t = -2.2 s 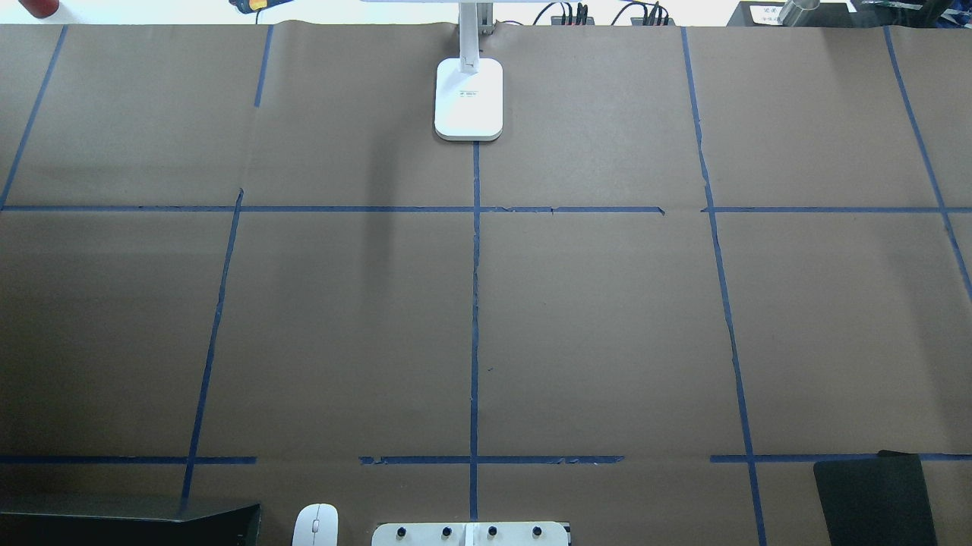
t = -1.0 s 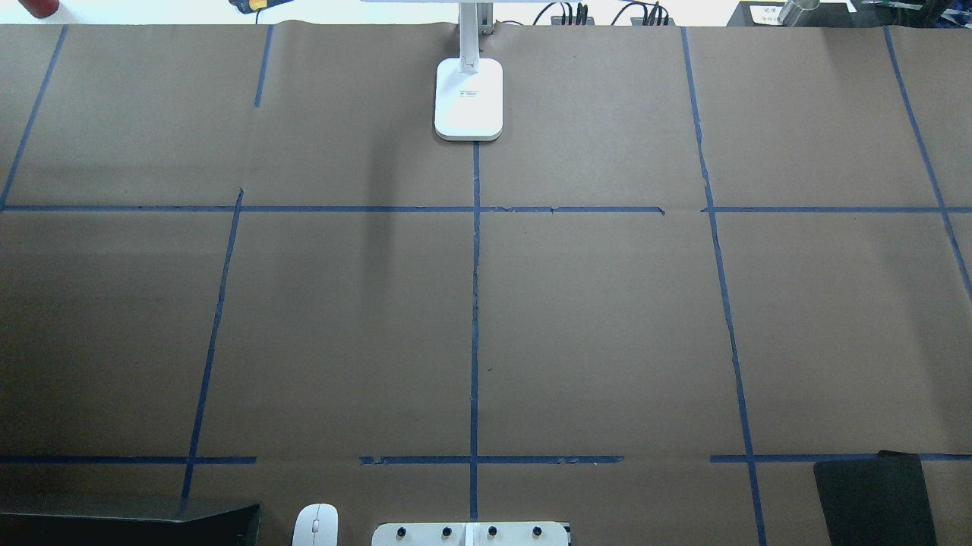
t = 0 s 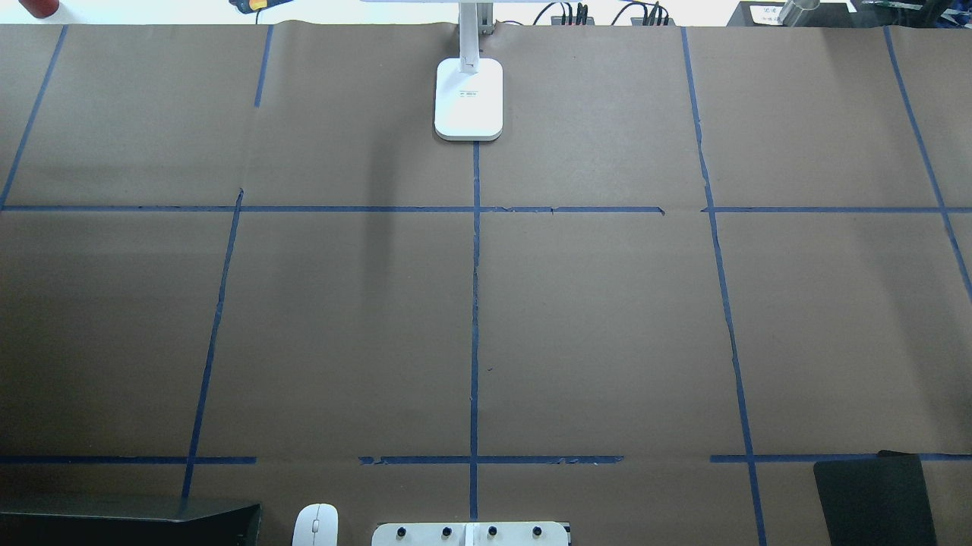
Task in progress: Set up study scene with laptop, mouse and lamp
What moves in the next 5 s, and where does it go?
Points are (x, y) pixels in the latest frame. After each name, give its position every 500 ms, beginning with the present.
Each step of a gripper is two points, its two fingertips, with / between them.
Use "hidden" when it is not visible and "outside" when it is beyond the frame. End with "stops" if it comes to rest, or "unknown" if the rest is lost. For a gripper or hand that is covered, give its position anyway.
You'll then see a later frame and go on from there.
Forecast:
robot's left gripper: outside outside outside outside outside/(52, 337) (26, 470)/(84, 390) (13, 504)/(68, 420) (17, 539)/(70, 453) outside/(70, 468) outside/(72, 475) (47, 515)/(59, 492)

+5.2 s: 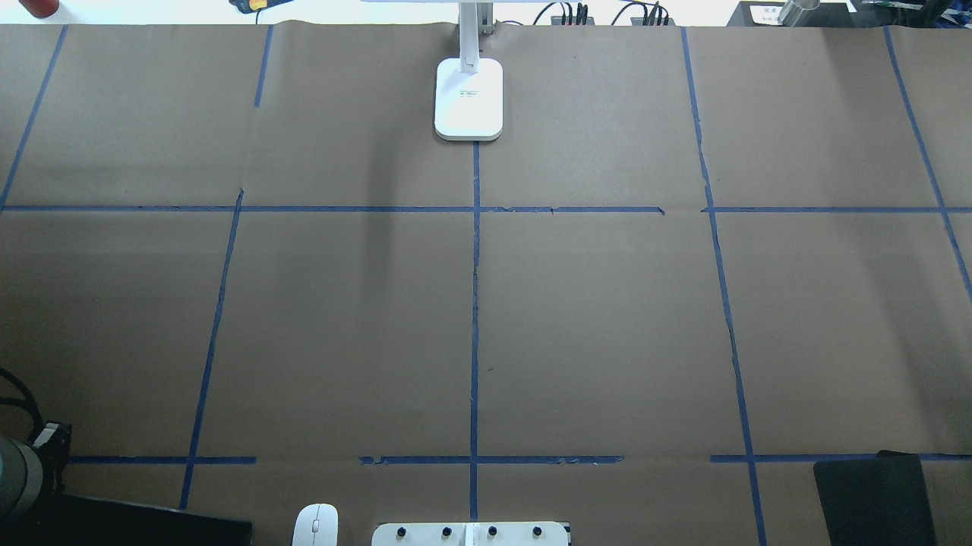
grey laptop: (126, 528) (107, 492) (113, 441) (172, 342) (242, 290) (343, 243) (411, 230) (439, 224) stops
robot's left gripper: (50, 493)/(52, 489) (13, 432)/(14, 428) (8, 344)/(9, 340) (91, 247)/(92, 243) (206, 185)/(207, 182) (324, 151)/(324, 148) (414, 144)/(414, 140) (429, 143)/(429, 140) (437, 147)/(437, 142) (441, 173)/(443, 122) (414, 194)/(429, 132)

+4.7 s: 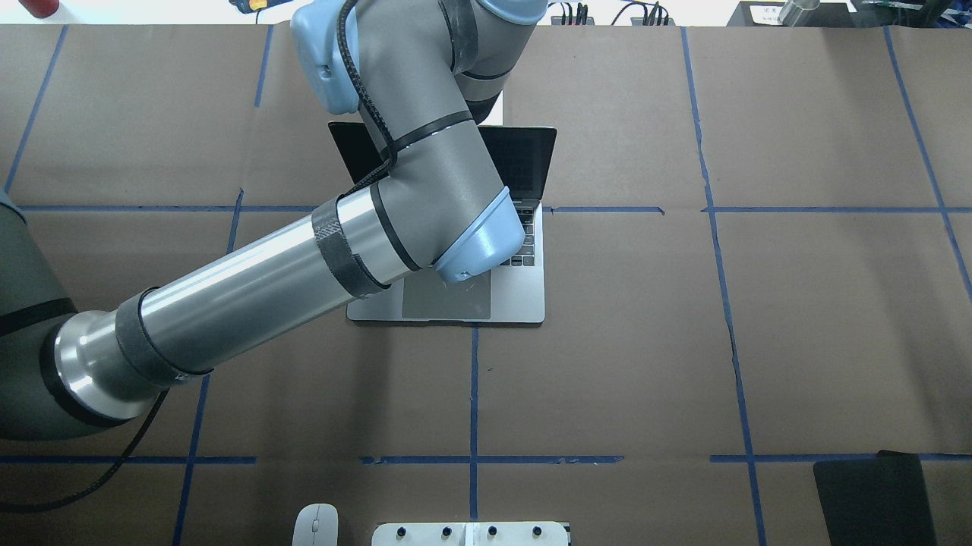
robot's left gripper: (433, 180)/(439, 119) (386, 218)/(413, 156) (315, 317)/(371, 264) (305, 372)/(373, 329) (305, 390)/(377, 362) (282, 396)/(354, 384) (272, 402)/(344, 392) stops
robot's right gripper: outside outside (966, 241)/outside (893, 305)/(961, 318) (858, 368)/(922, 381) (841, 410)/(907, 422) (845, 456)/(912, 468) (884, 474)/(948, 483) (891, 486)/(956, 494) (895, 495)/(951, 502) (910, 500)/(927, 502)

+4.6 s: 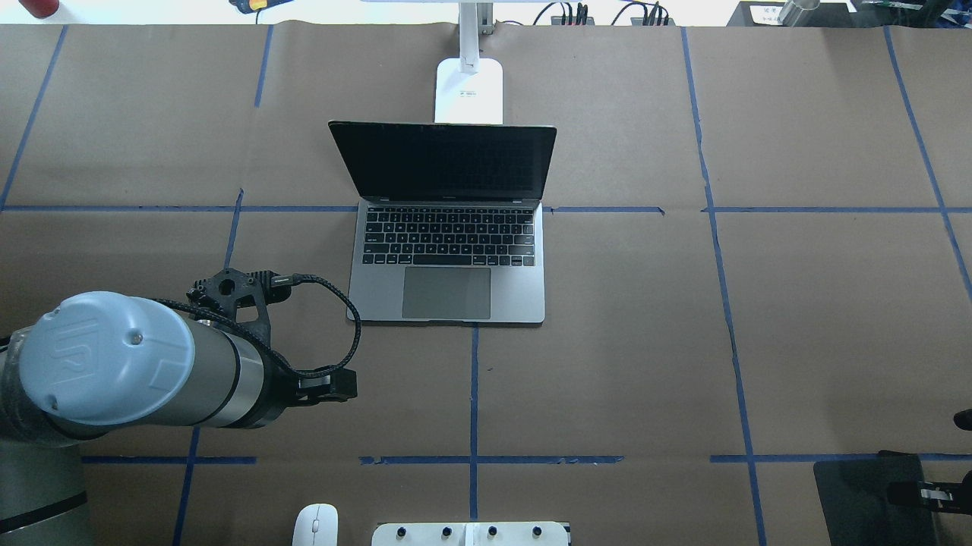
black mouse pad: (876, 508) (873, 508) (817, 478) (760, 447) (708, 418) (635, 346) (601, 289) (598, 273) stops
robot's left gripper: (271, 403)/(343, 393) (270, 403)/(343, 393) (270, 403)/(343, 393) (266, 404)/(338, 394) (254, 408)/(326, 396) (241, 412)/(314, 399) (230, 415)/(304, 402) (230, 415)/(304, 402) (233, 426)/(308, 415) (251, 475)/(324, 473) (271, 519)/(340, 522)
robot's right gripper: (897, 496)/(947, 502) (913, 500)/(924, 502) (894, 494)/(895, 494) (813, 446)/(814, 446) (735, 387)/(736, 387) (665, 323)/(666, 323) (631, 263)/(632, 263) (626, 244)/(629, 244) (620, 231)/(656, 238) (654, 196)/(710, 206) (696, 182)/(758, 185)

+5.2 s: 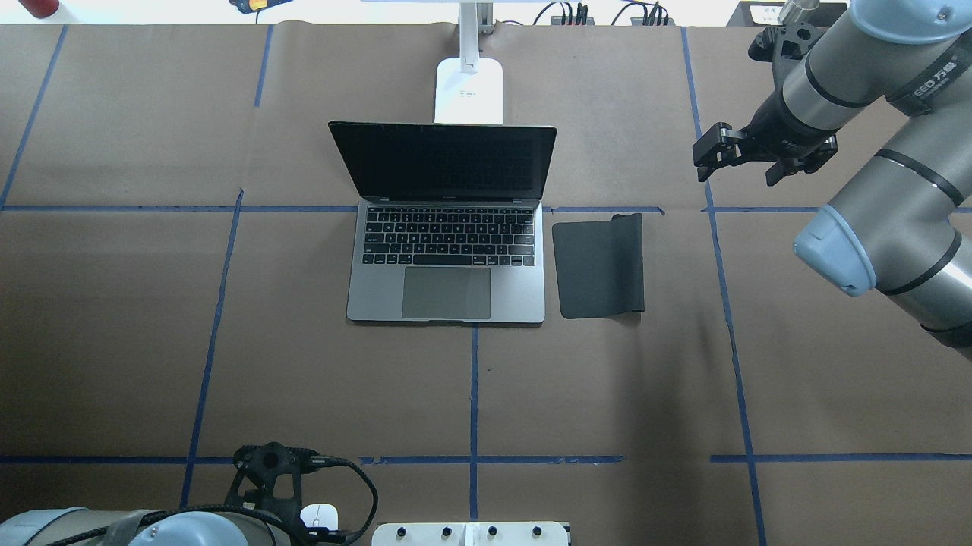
white computer mouse: (314, 535) (314, 535) (314, 535) (314, 535) (314, 535) (316, 534) (320, 528) (337, 467) (413, 386) (508, 316) (571, 273)
robot's left gripper: (276, 534)/(344, 538) outside outside outside outside (290, 539)/(348, 541) (304, 531)/(344, 532) (317, 467)/(357, 467) (383, 379)/(424, 379) (490, 304)/(529, 303) (560, 257)/(597, 255)
robot's right gripper: (702, 179)/(765, 182) (709, 177)/(772, 180) (710, 176)/(774, 179) (712, 177)/(776, 180) (715, 178)/(778, 181) (715, 179)/(778, 182) (718, 176)/(782, 179) (767, 182)/(832, 181) (884, 200)/(951, 195) outside outside

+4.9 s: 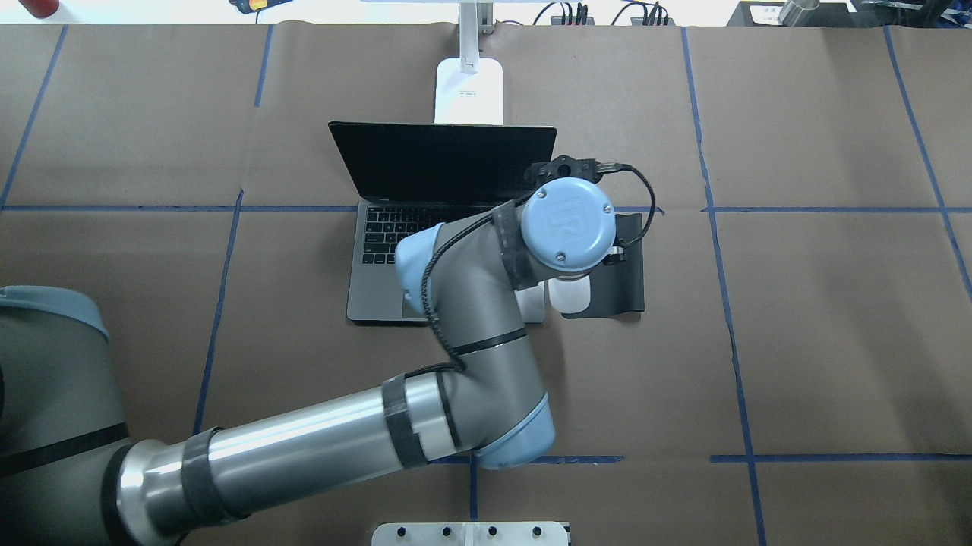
white computer mouse: (568, 276) (585, 260) (591, 256) stops
robot's left gripper: (553, 262)/(590, 260) (570, 241)/(605, 241) (579, 237)/(618, 237) (576, 233)/(635, 231) (553, 241)/(611, 238) (453, 265)/(513, 264) (330, 249)/(391, 255) (194, 226)/(255, 234) outside/(63, 202) outside outside

